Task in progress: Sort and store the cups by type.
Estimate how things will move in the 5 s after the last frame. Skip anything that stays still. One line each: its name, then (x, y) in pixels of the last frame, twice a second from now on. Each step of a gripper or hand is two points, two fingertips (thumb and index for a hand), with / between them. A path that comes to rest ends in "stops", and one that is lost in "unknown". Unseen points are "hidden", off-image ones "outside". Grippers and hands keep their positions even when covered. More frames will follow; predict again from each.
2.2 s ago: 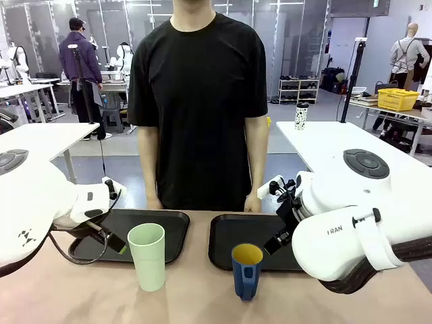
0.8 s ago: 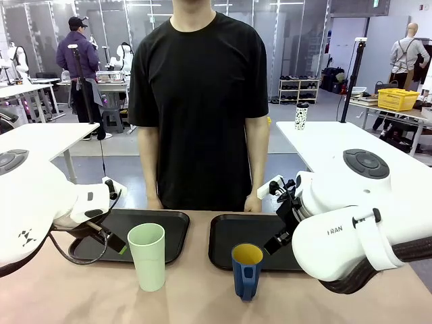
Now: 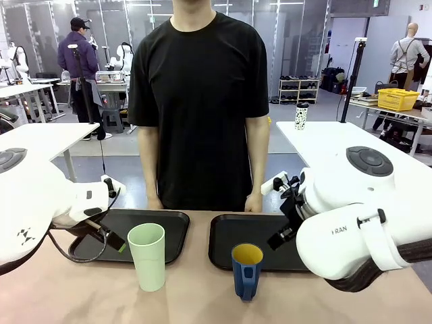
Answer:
hand on the left: (162, 211)/(156, 220) (162, 211)/(156, 220) (162, 211)/(156, 220) (162, 211)/(155, 220) (162, 210)/(156, 219) (164, 207)/(159, 214) (161, 179)/(152, 186) (159, 155)/(144, 171) (168, 181)/(153, 207) (171, 184)/(155, 208) (174, 182)/(155, 206)
hand on the right: (245, 212)/(250, 221) (246, 212)/(251, 221) (245, 212)/(250, 220) (244, 211)/(250, 220) (244, 211)/(249, 219) (243, 211)/(249, 218) (242, 210)/(247, 216) (239, 206)/(243, 212) (237, 203)/(241, 210) (238, 205)/(242, 212) (244, 208)/(248, 215)
robot's left gripper: (122, 248)/(101, 233) (130, 215)/(106, 200) (132, 207)/(108, 190) (127, 206)/(103, 190) (92, 209)/(66, 202) (92, 208)/(66, 206) stops
robot's right gripper: (296, 229)/(272, 245) (296, 193)/(268, 211) (291, 187)/(263, 207) (297, 188)/(268, 207) (327, 196)/(298, 208) (326, 205)/(299, 213) stops

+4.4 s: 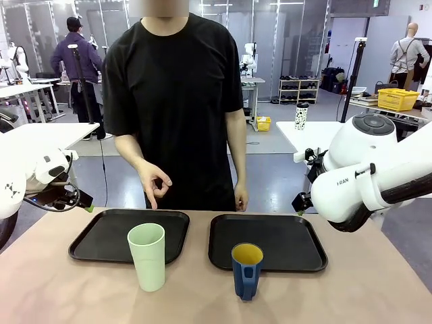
hand on the right: (237, 205)/(240, 211) (242, 208)/(246, 215) (248, 211)/(253, 218) stops
robot's left gripper: (91, 210)/(65, 208) (91, 210)/(65, 208) (72, 230)/(53, 215) (60, 251)/(62, 225) (56, 259)/(65, 232) (55, 259)/(64, 232) (64, 257)/(73, 229) (87, 258)/(98, 230) (87, 283)/(101, 254) (94, 287)/(108, 258) (101, 277)/(112, 251)

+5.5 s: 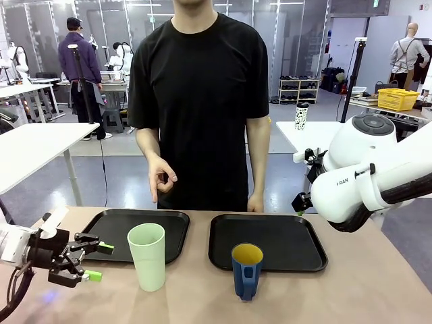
light green plastic cup: (147, 257) (147, 257) (147, 257) (147, 257) (147, 257) (148, 257) (150, 256) (151, 256) (142, 248) (132, 241) (130, 240)
hand on the left: (176, 180)/(155, 202) (177, 180)/(156, 202) (178, 180)/(157, 203) (179, 181)/(158, 203) (180, 181)/(159, 203) (179, 180)/(162, 199) (178, 178)/(166, 195) (175, 182)/(167, 194) (166, 202)/(161, 211) (162, 210)/(156, 218) (161, 210)/(155, 219)
robot's left gripper: (102, 278)/(113, 252) (110, 278)/(121, 254) (124, 274)/(134, 250) (136, 276)/(147, 253) (141, 277)/(152, 253) (148, 278)/(160, 255) (153, 277)/(163, 255) (161, 270)/(167, 259) (151, 269)/(161, 249) (138, 259)/(149, 237) (137, 260)/(149, 239)

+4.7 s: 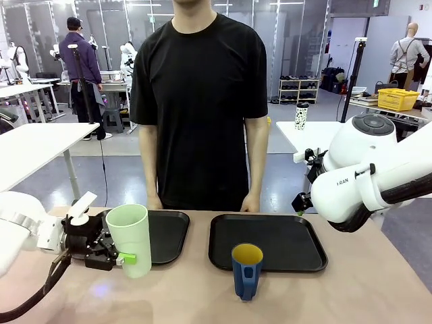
light green plastic cup: (130, 240) (130, 240) (130, 240) (130, 240) (130, 240) (132, 238) (152, 224) (187, 212) (205, 209) (207, 209) (216, 202)
hand on the left: (161, 210)/(156, 219) (161, 211)/(155, 219) (160, 211)/(154, 219) (155, 209)/(149, 218) (149, 208)/(144, 217) (149, 208)/(144, 217) (156, 209)/(151, 218) stops
hand on the right: (241, 211)/(247, 220) (240, 211)/(246, 219) (230, 199)/(234, 207) (224, 192)/(233, 206) (218, 186)/(231, 205) (215, 183)/(229, 206) (214, 185)/(227, 209) (215, 184)/(227, 207) stops
robot's left gripper: (137, 260)/(149, 238) (137, 260)/(149, 239) (137, 260)/(149, 239) (137, 260)/(149, 239) (137, 260)/(149, 239) (137, 260)/(149, 239) (159, 242)/(169, 222) (199, 225)/(206, 208) (213, 225)/(219, 210) (213, 225)/(220, 209) (224, 218)/(230, 202)

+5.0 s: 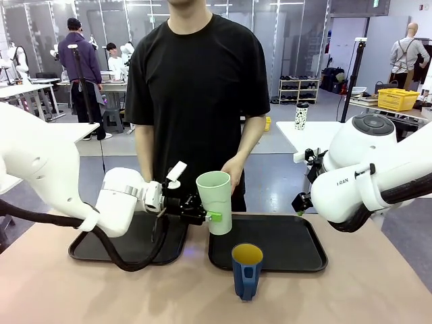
light green plastic cup: (216, 202) (231, 205) (236, 212) (236, 220) stops
hand on the right: (215, 182)/(227, 205) (216, 181)/(228, 205) (217, 181)/(228, 205) (217, 182)/(228, 206) (217, 183)/(228, 206) (220, 187)/(231, 208) (230, 196)/(238, 212) (239, 205)/(245, 216) (245, 210)/(250, 218) stops
robot's left gripper: (224, 218)/(230, 202) (239, 218)/(244, 204) (244, 226)/(247, 212) (243, 234)/(247, 220) (243, 237)/(248, 223) (240, 240)/(247, 225) (238, 240)/(244, 225) (235, 239)/(240, 224) (224, 240)/(229, 225) (209, 241)/(213, 226) (195, 244)/(200, 228)

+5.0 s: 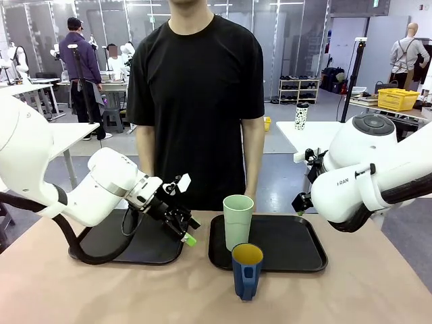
hand on the left: (161, 211)/(155, 219) (161, 211)/(155, 219) (161, 211)/(155, 219) (161, 211)/(155, 219) (161, 211)/(154, 219) (160, 211)/(154, 219) (158, 210)/(152, 219) (153, 210)/(148, 218) (148, 209)/(143, 218) (150, 209)/(145, 218) (154, 209)/(148, 218)
hand on the right: (245, 211)/(250, 219) (246, 211)/(251, 219) (246, 211)/(251, 219) (246, 211)/(251, 219) (244, 209)/(249, 217) (236, 178)/(240, 190) (229, 93)/(235, 119) (224, 127)/(232, 156) (219, 161)/(230, 194) (219, 176)/(231, 211) (222, 178)/(234, 213)
robot's left gripper: (195, 244)/(200, 228) (199, 245)/(204, 229) (182, 240)/(184, 222) (110, 258)/(118, 235) (75, 271)/(80, 248) stops
robot's right gripper: (327, 205)/(300, 213) (327, 205)/(300, 213) (327, 205)/(300, 213) (327, 205)/(300, 213) (327, 205)/(300, 213) (327, 205)/(300, 213) (326, 205)/(300, 213) (326, 205)/(300, 213) (326, 205)/(300, 213) (325, 206)/(303, 220) (325, 210)/(318, 232)

